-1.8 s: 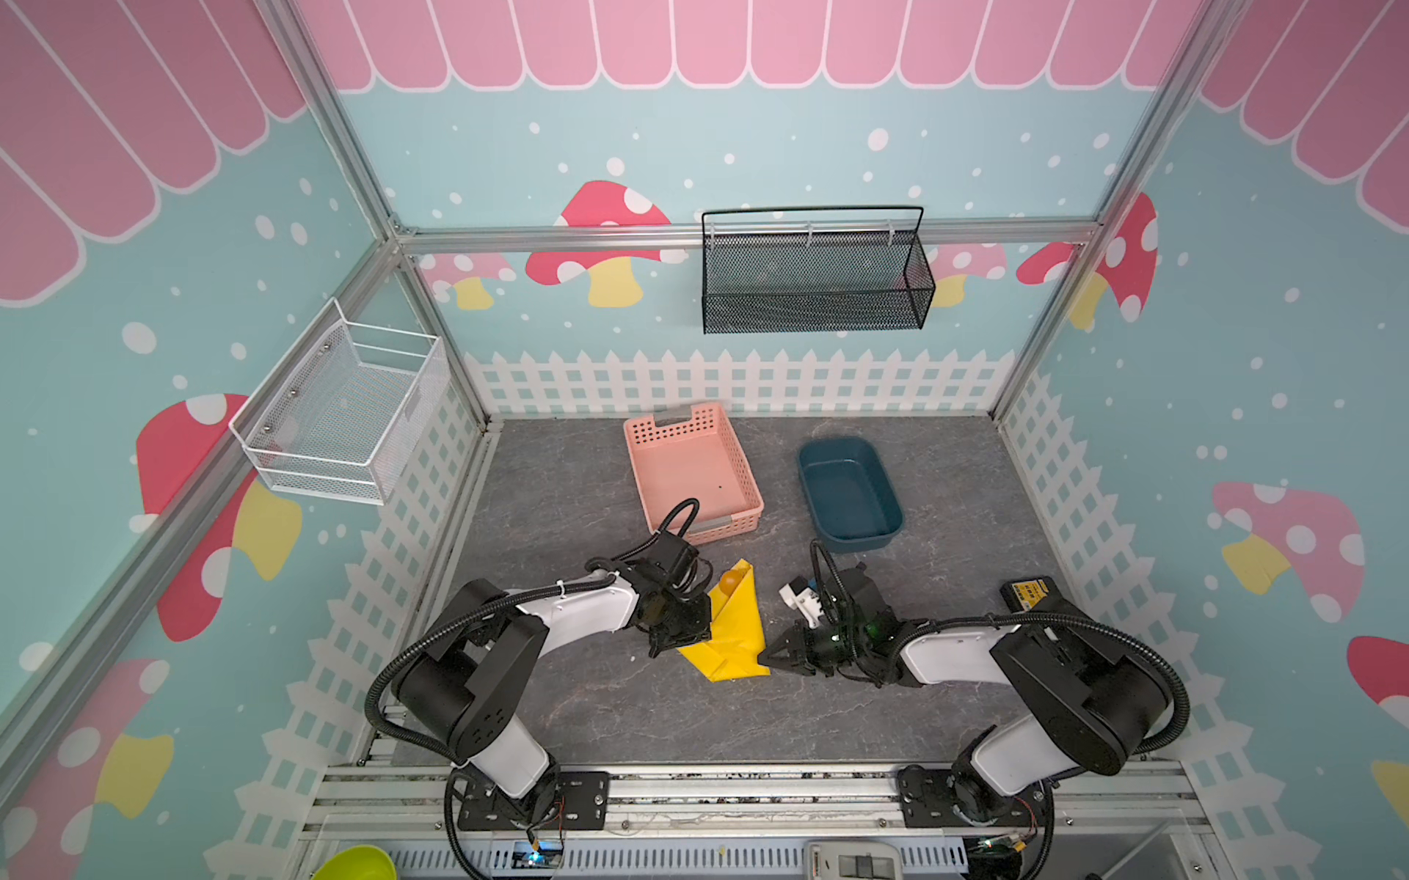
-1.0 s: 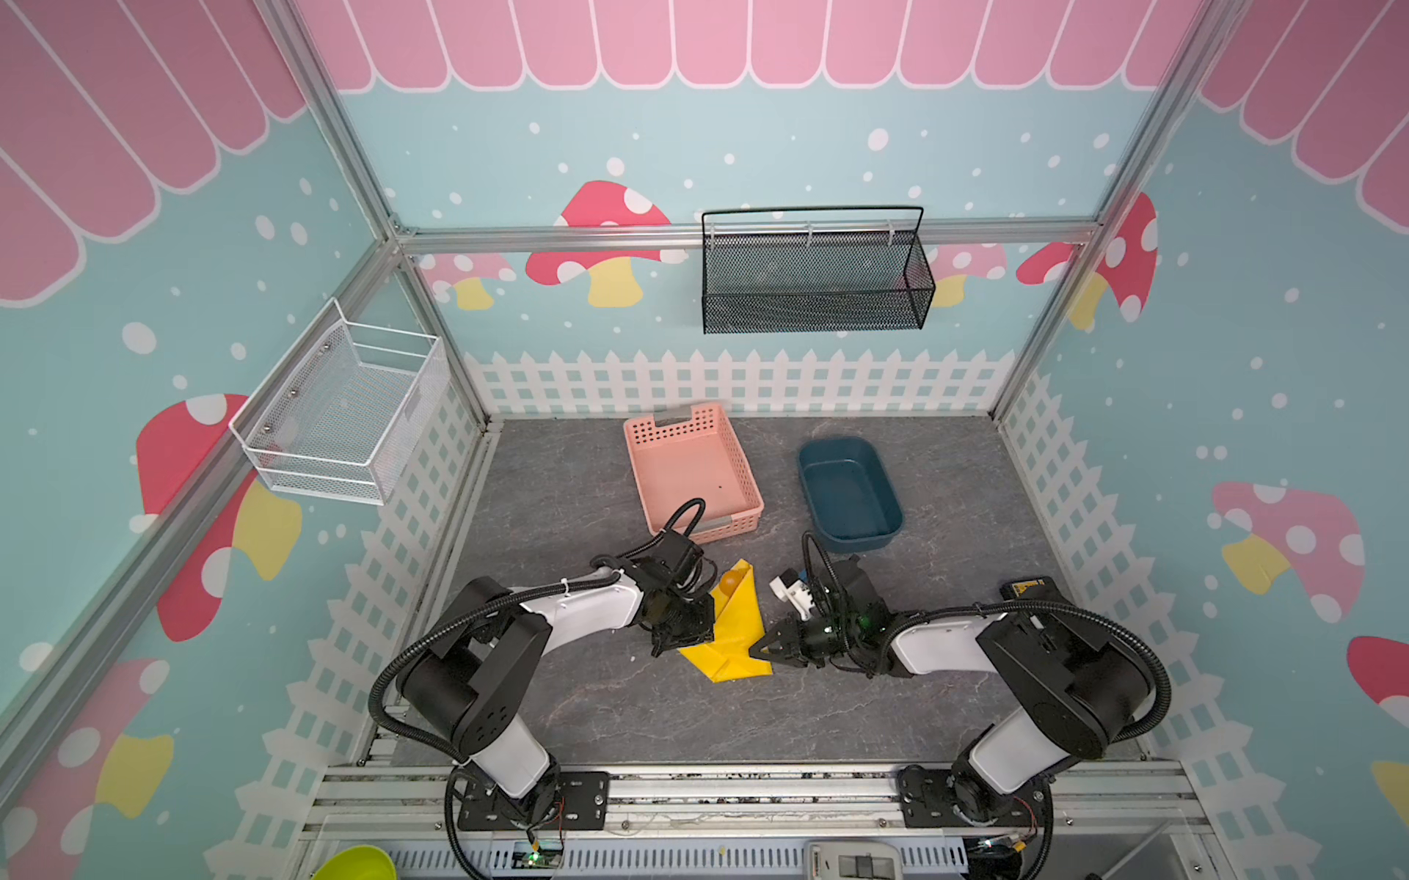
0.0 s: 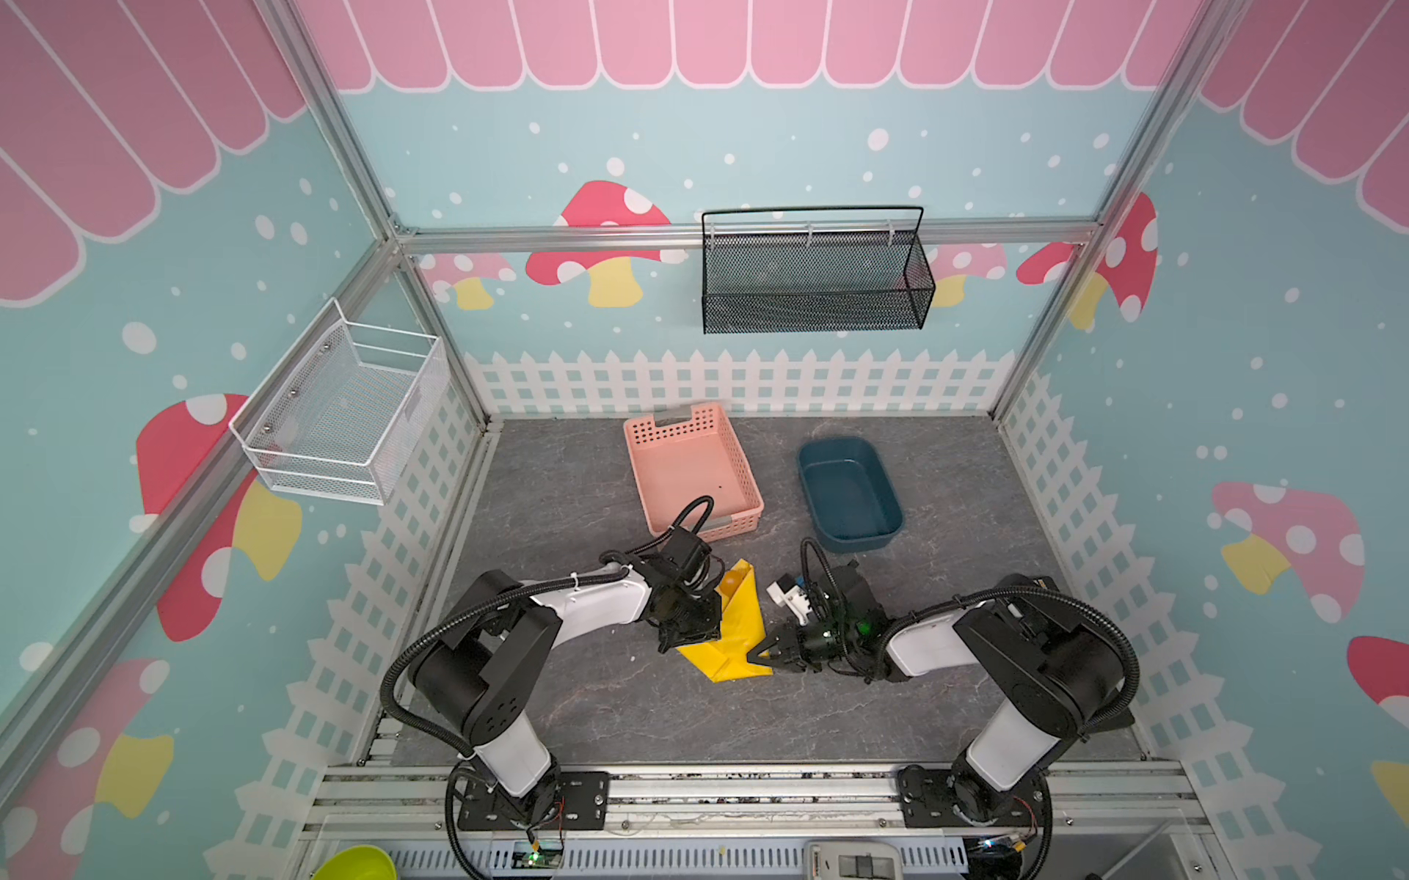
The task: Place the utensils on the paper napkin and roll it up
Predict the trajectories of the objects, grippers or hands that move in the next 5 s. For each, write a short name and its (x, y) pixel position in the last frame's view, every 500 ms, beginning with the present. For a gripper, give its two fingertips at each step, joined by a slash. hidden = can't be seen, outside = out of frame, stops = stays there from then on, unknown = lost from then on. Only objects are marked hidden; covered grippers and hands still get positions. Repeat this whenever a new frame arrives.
robot's right gripper: (749, 658)/(749, 659) (756, 668)/(756, 668) (757, 667)/(757, 667) (758, 651)/(760, 652) (753, 579)/(762, 584) (748, 583)/(755, 586) (752, 587)/(752, 587) (763, 601)/(763, 601) (765, 597)/(768, 599) (760, 601)/(761, 602) (755, 641)/(756, 641)

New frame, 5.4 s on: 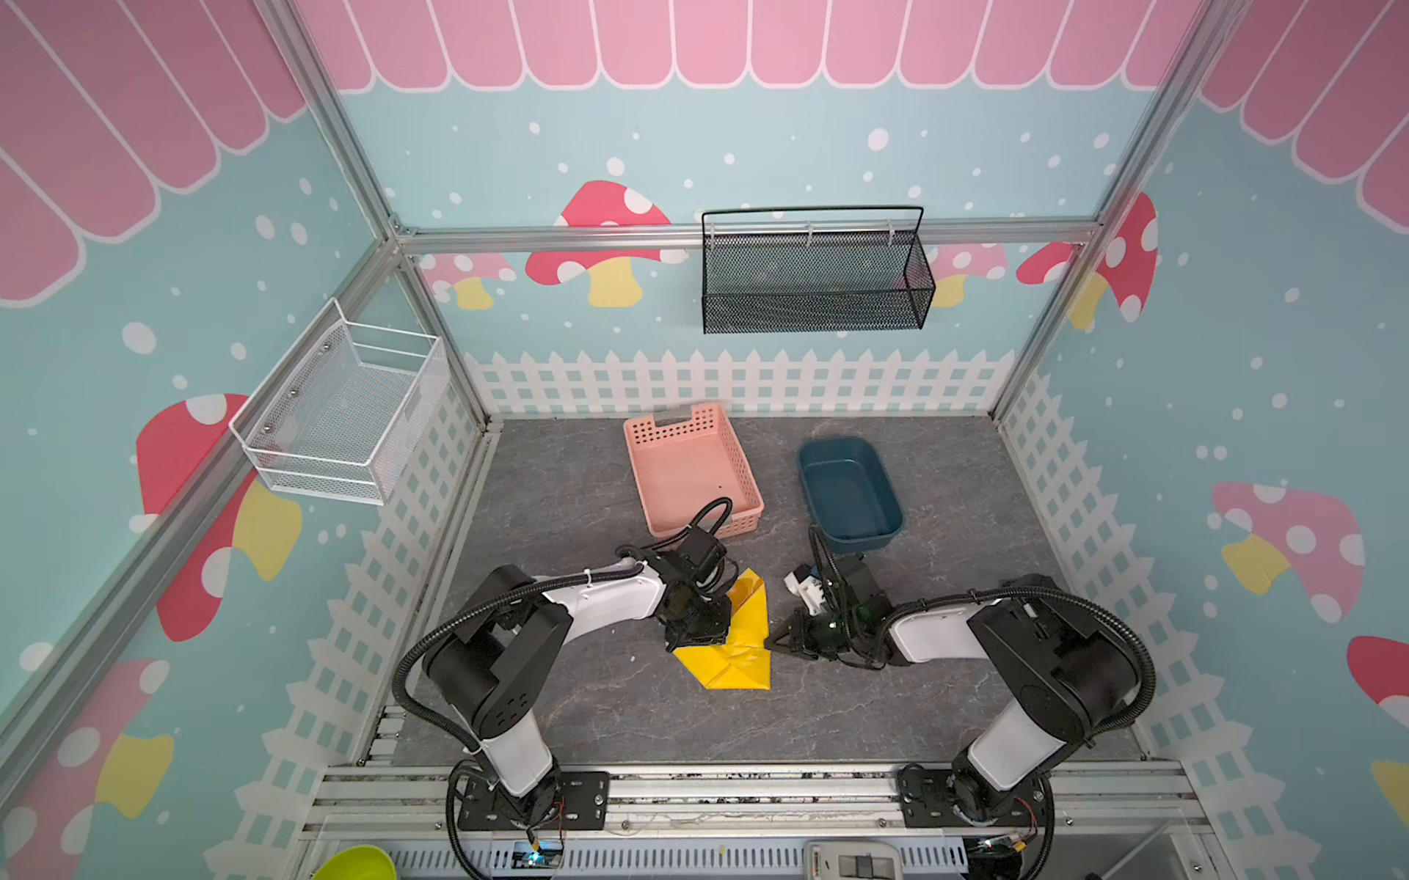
robot's right gripper: (767, 645)/(767, 645) (750, 653)/(750, 653) (757, 680)/(757, 680) (750, 670)/(750, 670) (760, 685)/(760, 685) (763, 681)/(763, 681) (765, 683)/(765, 683) (765, 683)/(765, 683) (766, 683)/(766, 683) (769, 661)/(769, 661) (772, 672)/(772, 672)

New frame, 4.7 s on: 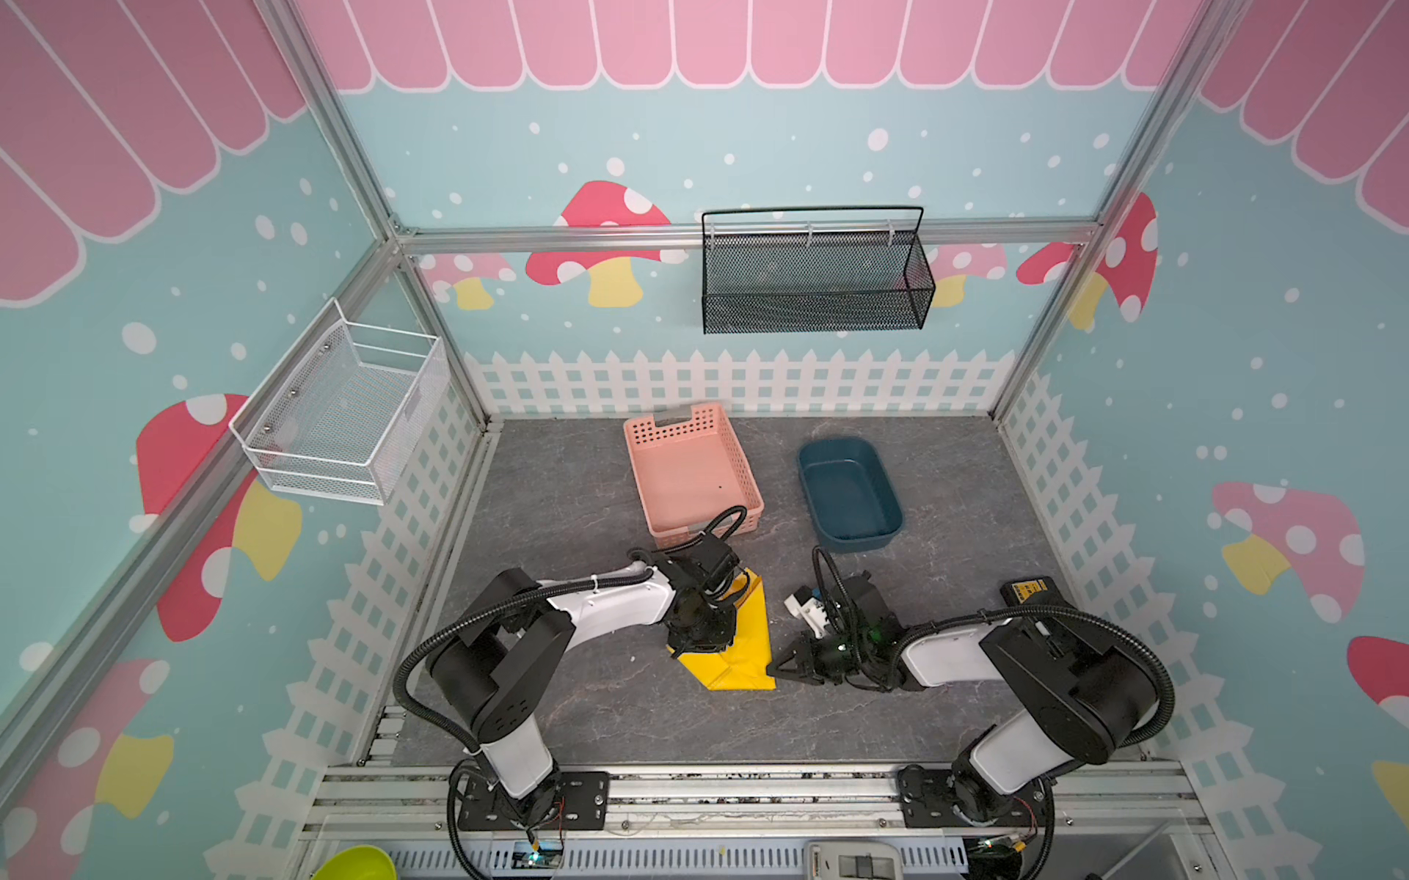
robot's right gripper: (769, 671)/(769, 671) (772, 663)/(772, 663) (767, 652)/(767, 652) (763, 661)/(763, 661) (764, 666)/(764, 666) (772, 649)/(772, 649) (775, 635)/(775, 635) (772, 615)/(772, 615) (778, 618)/(778, 618) (771, 597)/(771, 597) (778, 598)/(778, 598)

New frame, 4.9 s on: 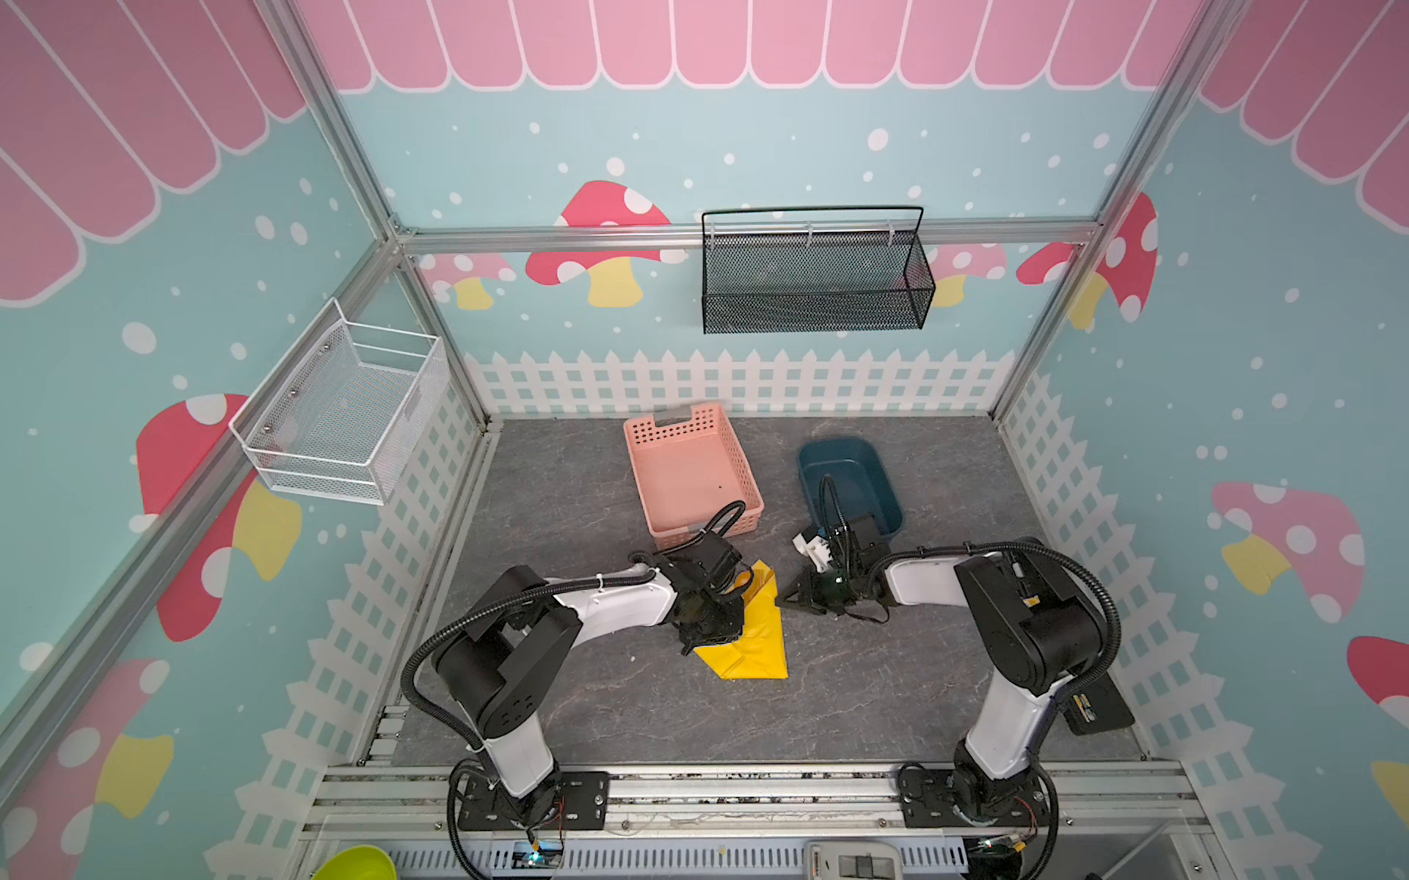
robot's right gripper: (778, 601)/(778, 601) (773, 589)/(773, 589) (773, 582)/(773, 582) (774, 581)/(774, 581) (777, 610)/(777, 610) (780, 610)/(780, 610) (781, 629)/(781, 629) (777, 643)/(777, 643) (778, 644)/(778, 644) (783, 662)/(783, 662) (780, 678)/(780, 678)

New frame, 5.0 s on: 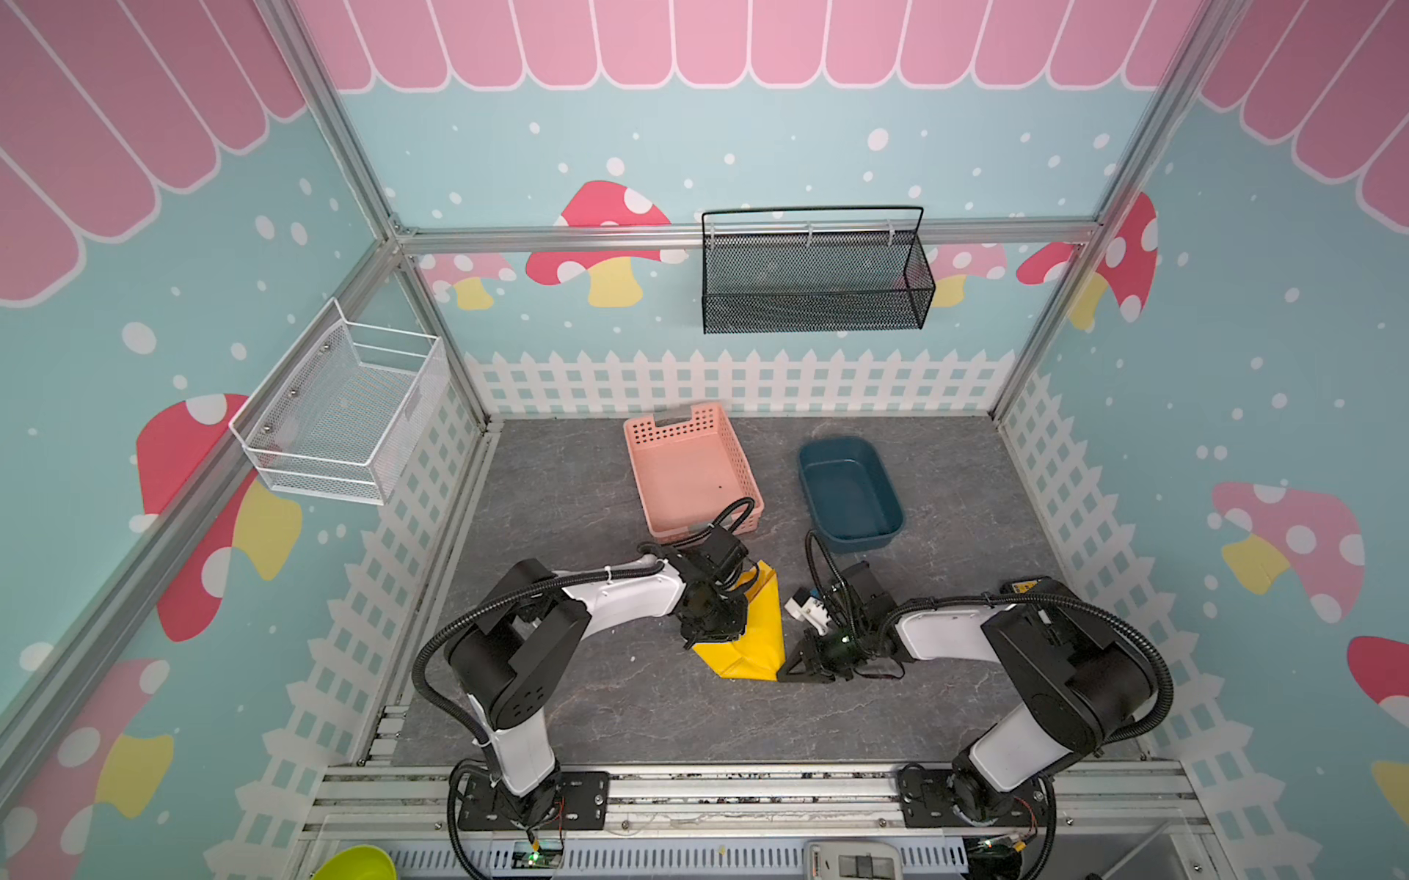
robot's right gripper: (780, 678)/(780, 678) (782, 663)/(782, 663) (748, 641)/(748, 641) (741, 645)/(741, 645) (737, 641)/(737, 641) (772, 597)/(772, 597) (769, 609)/(769, 609) (756, 620)/(756, 620) stops

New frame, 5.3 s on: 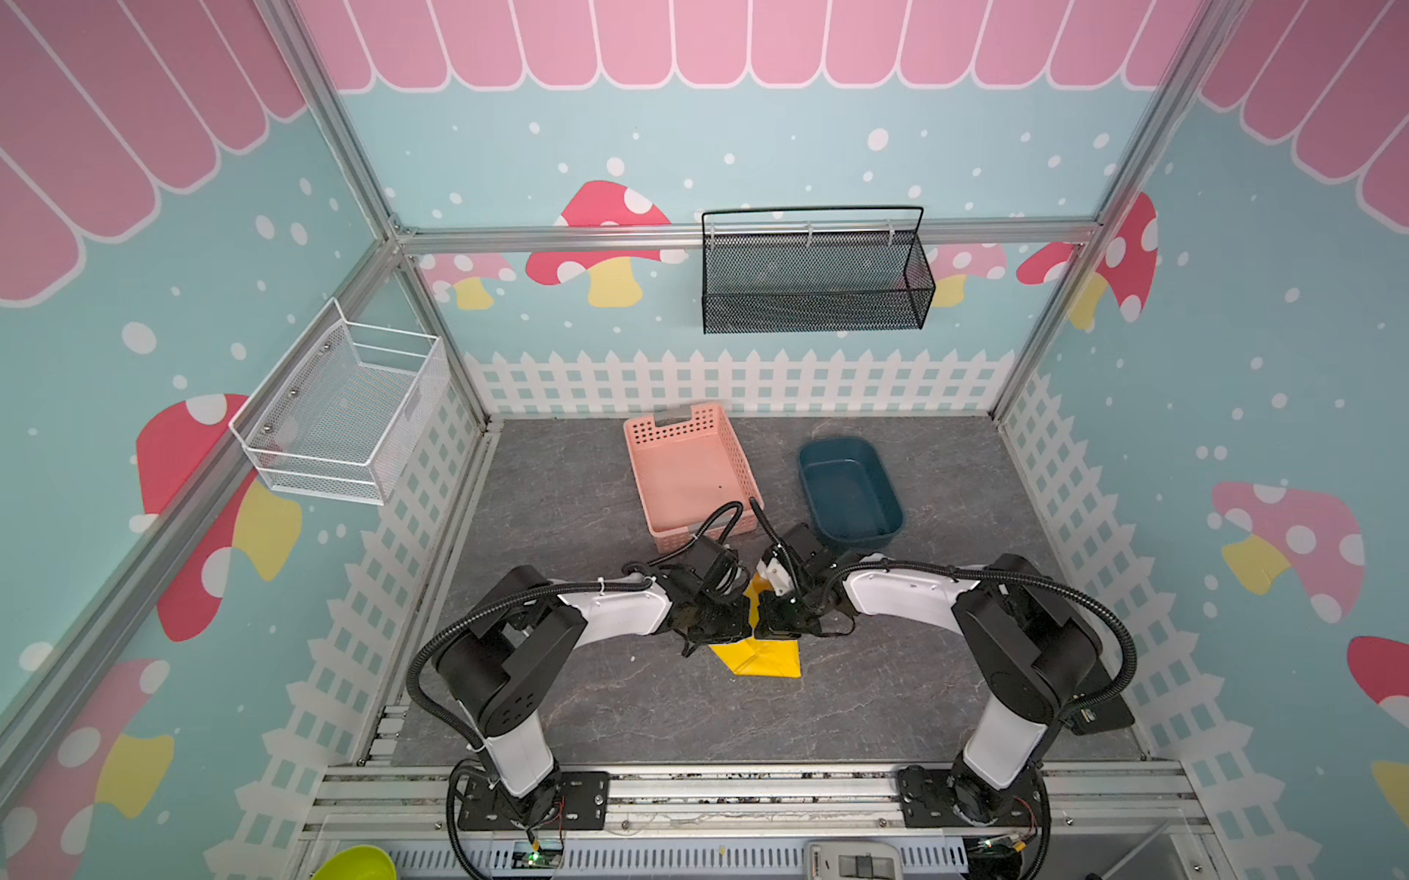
robot's left gripper: (749, 633)/(749, 633) (738, 629)/(738, 629) (680, 635)/(693, 630) (704, 632)/(720, 624) (722, 638)/(741, 629) (712, 639)/(731, 628) (705, 627)/(718, 621) (714, 618)/(715, 618) (749, 619)/(749, 619) stops

